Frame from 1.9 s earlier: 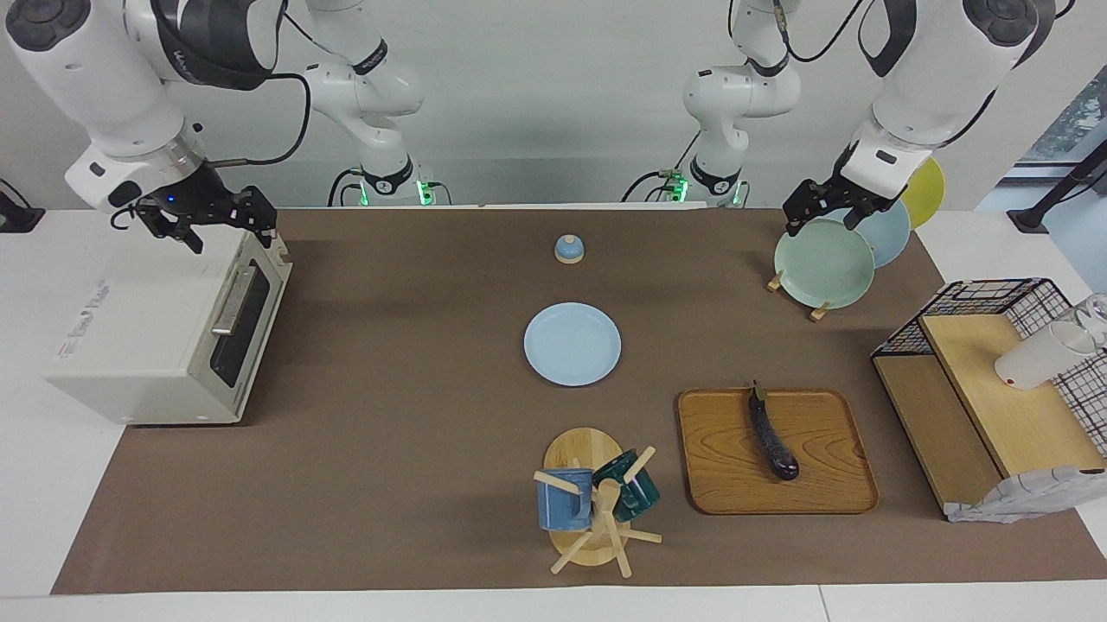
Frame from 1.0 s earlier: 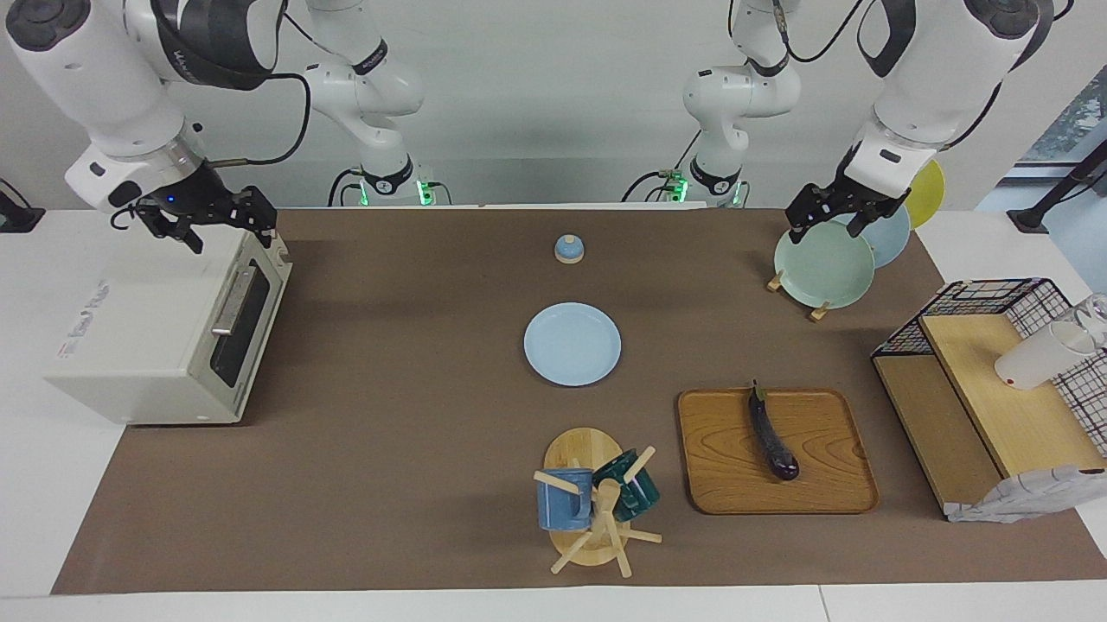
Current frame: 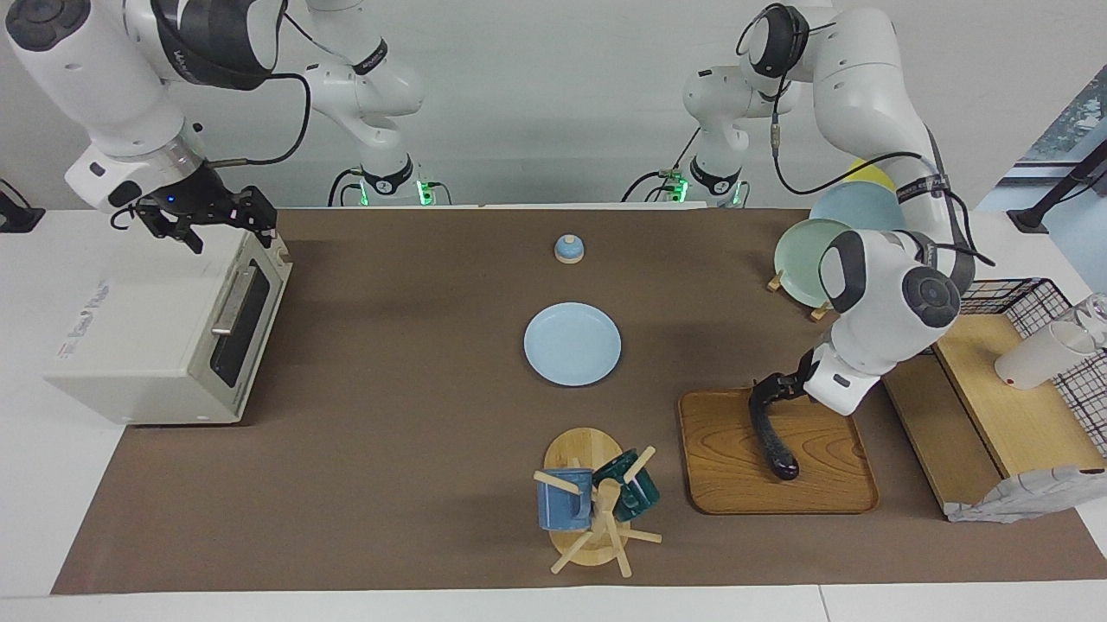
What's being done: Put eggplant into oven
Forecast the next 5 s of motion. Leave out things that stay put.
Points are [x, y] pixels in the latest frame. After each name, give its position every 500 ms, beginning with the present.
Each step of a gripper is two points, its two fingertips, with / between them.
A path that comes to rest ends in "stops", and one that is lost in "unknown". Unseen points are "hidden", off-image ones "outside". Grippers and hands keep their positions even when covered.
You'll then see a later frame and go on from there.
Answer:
dark purple eggplant: [771, 435] [771, 435] [771, 435] [771, 434] [771, 417] [695, 345] [626, 328] [586, 329] [578, 336] stops
oven door with glass window: [246, 323] [246, 323] [246, 323] [246, 323] [246, 323] [246, 323] [251, 329] [265, 340] [286, 350] [296, 351] [300, 350]
robot's left gripper: [767, 405]/[813, 399] [756, 428]/[803, 426] [741, 428]/[785, 427] [759, 430]/[772, 429] [753, 400]/[767, 398] [679, 339]/[694, 337] [602, 322]/[616, 321] [573, 326]/[586, 326] [565, 332]/[577, 332] [564, 337]/[602, 334] [694, 337]/[743, 329]
robot's right gripper: [201, 249]/[265, 244] [201, 248]/[265, 244] [202, 248]/[266, 243] [216, 280]/[250, 279] [234, 291]/[235, 291] [236, 293]/[237, 293] [254, 299]/[255, 299] [297, 314]/[298, 314] [339, 346]/[339, 346] [351, 368]/[352, 368] [447, 353]/[453, 353]

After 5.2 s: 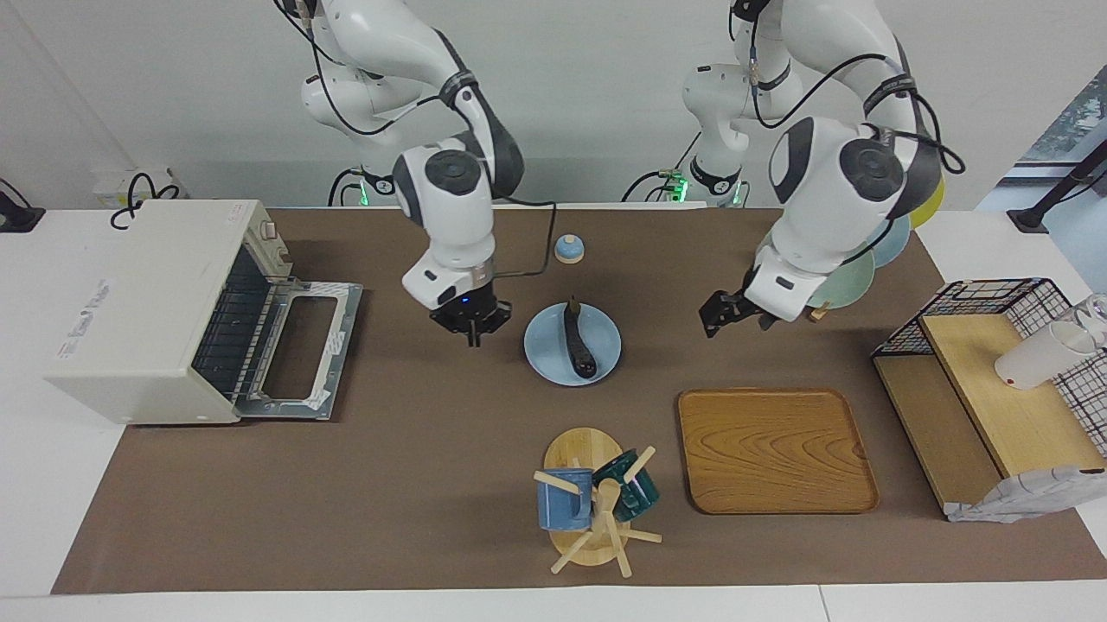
dark purple eggplant: [578, 342] [578, 342] [578, 342] [578, 342] [575, 342] [540, 341] [451, 347] [326, 326] [262, 323] [241, 325] [229, 323]
light blue plate: [573, 344] [573, 344] [573, 344] [573, 344] [570, 344] [538, 345] [448, 348] [325, 322] [265, 320] [243, 322] [233, 320]
robot's left gripper: [735, 331]/[785, 323] [794, 274]/[848, 270] [784, 254]/[837, 250] stops
robot's right gripper: [495, 336]/[499, 336] [587, 329]/[597, 329] [602, 335]/[621, 333] [605, 330]/[622, 328] [605, 334]/[614, 332] [585, 334]/[586, 334] [492, 352]/[494, 352] [373, 314]/[375, 314] [319, 318]/[320, 318] [297, 315]/[299, 315] [282, 315]/[283, 315]

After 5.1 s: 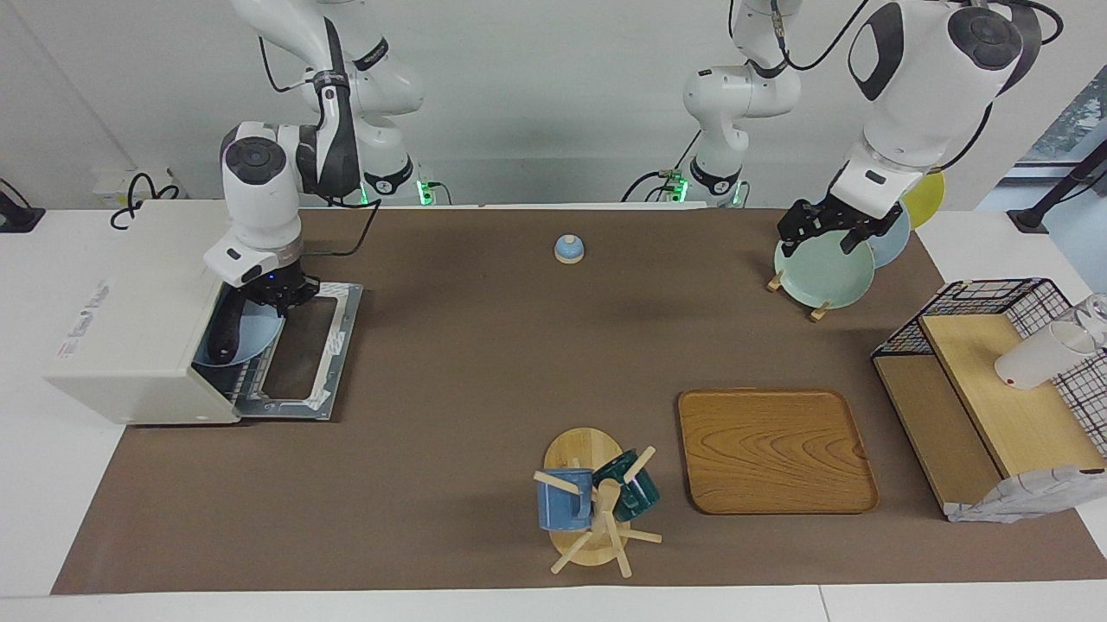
dark purple eggplant: [227, 323] [246, 323] [251, 323] [251, 323] [251, 323] hidden hidden hidden hidden hidden hidden
oven door with glass window: [301, 349] [301, 349] [301, 349] [301, 349] [301, 349] [288, 343] [267, 333] [246, 323] stops
robot's right gripper: [282, 315]/[284, 315] [283, 315]/[296, 315] [328, 325]/[335, 325] [355, 344]/[356, 344] [354, 348]/[354, 348] [349, 341]/[349, 341] [285, 303]/[285, 303] [249, 262]/[253, 262] [234, 254]/[275, 251] [220, 252]/[281, 248] [207, 258]/[270, 255]

